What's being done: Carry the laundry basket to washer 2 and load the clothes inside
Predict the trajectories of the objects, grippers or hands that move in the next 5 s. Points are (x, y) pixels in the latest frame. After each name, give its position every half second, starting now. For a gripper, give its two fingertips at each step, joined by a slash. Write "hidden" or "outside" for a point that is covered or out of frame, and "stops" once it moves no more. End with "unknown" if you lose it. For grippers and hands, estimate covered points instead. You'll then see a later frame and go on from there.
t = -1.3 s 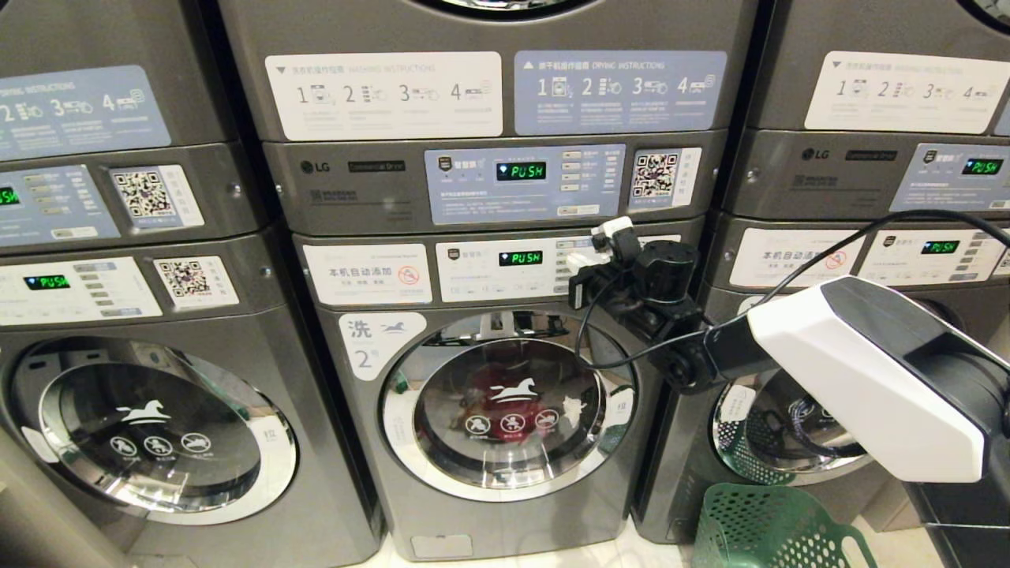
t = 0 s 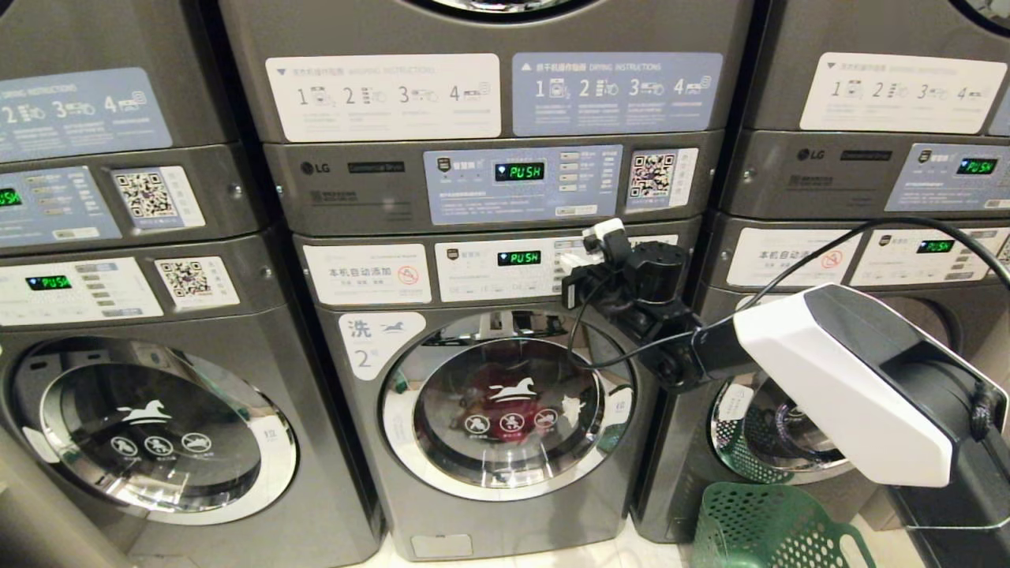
right gripper: (560, 260)/(563, 256) (562, 266)/(565, 261) (564, 263)/(567, 258) (567, 271)/(570, 266) (569, 282)/(572, 278) (571, 294)/(574, 290) (557, 292)/(560, 287) (556, 289)/(559, 284) (555, 289)/(559, 284) (557, 289)/(560, 284) (565, 289)/(568, 284)

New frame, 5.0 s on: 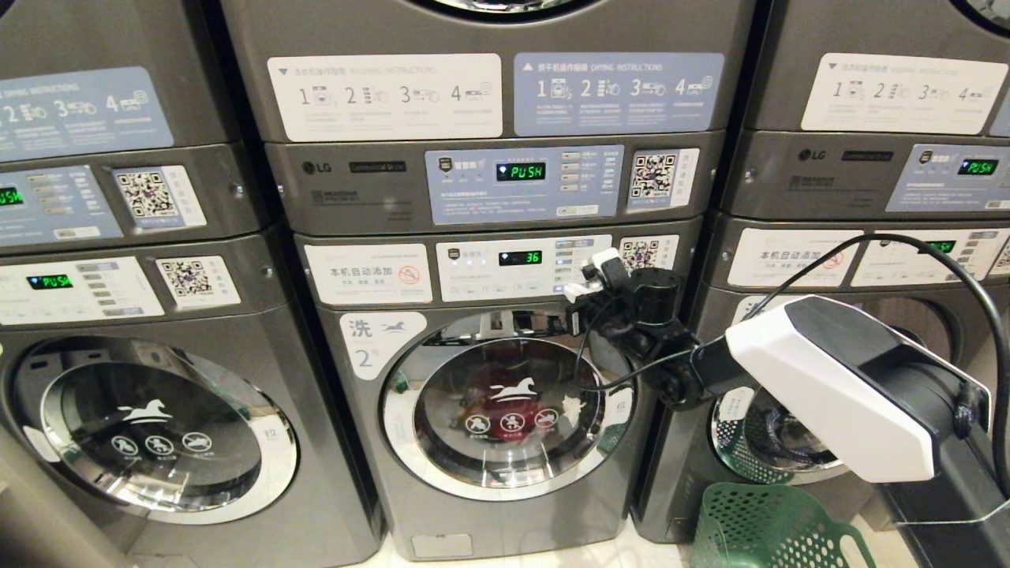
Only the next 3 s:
right gripper: (565, 289)/(568, 284) (571, 290)/(574, 285) (668, 337)/(672, 331) (771, 388)/(776, 380) outside outside outside

